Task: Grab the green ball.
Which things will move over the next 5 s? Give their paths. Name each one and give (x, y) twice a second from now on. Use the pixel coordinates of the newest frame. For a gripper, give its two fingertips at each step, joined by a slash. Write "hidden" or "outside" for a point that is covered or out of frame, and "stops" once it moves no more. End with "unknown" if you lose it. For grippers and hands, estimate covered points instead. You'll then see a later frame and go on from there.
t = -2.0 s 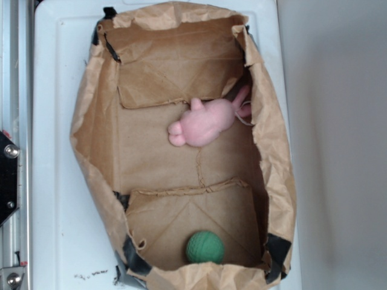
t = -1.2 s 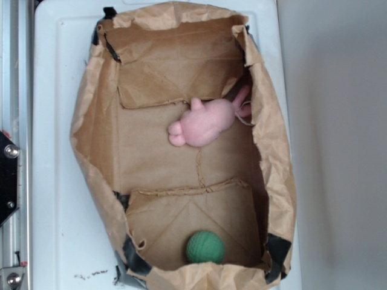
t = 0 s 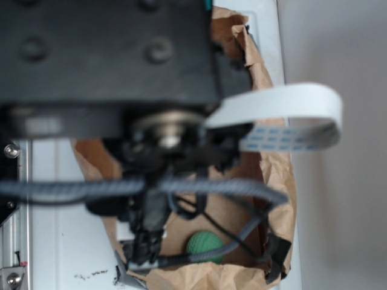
black robot gripper: (151, 97)/(142, 193) (209, 100)/(177, 186) (193, 118)/(169, 196) (204, 115)/(176, 192) (257, 103)/(209, 169) (254, 95)/(199, 152) (233, 97)/(160, 130) (221, 117)/(162, 159) (210, 138)/(164, 188) (199, 159)/(166, 218) (197, 166)/(166, 225)

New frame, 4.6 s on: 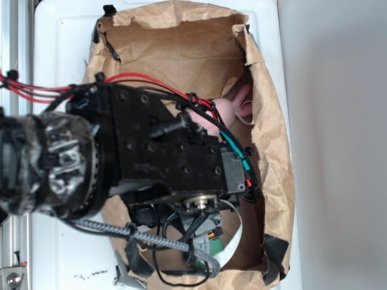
black robot gripper: (197, 163)/(166, 224) (197, 167)/(166, 225) (199, 173)/(169, 231) (203, 183)/(175, 240) (203, 193)/(175, 248) (210, 208)/(185, 258) (212, 227)/(193, 266) (209, 230)/(193, 263) (195, 225)/(180, 260) (188, 217)/(172, 253) (205, 198)/(188, 236)

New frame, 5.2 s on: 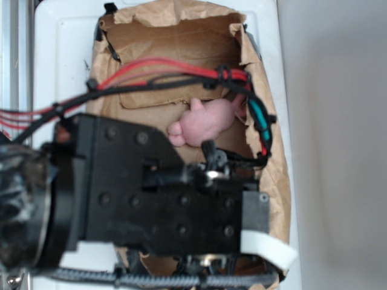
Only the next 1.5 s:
black robot gripper: (212, 190)/(195, 230) (209, 162)/(191, 203) (207, 133)/(188, 177) (204, 105)/(184, 150)

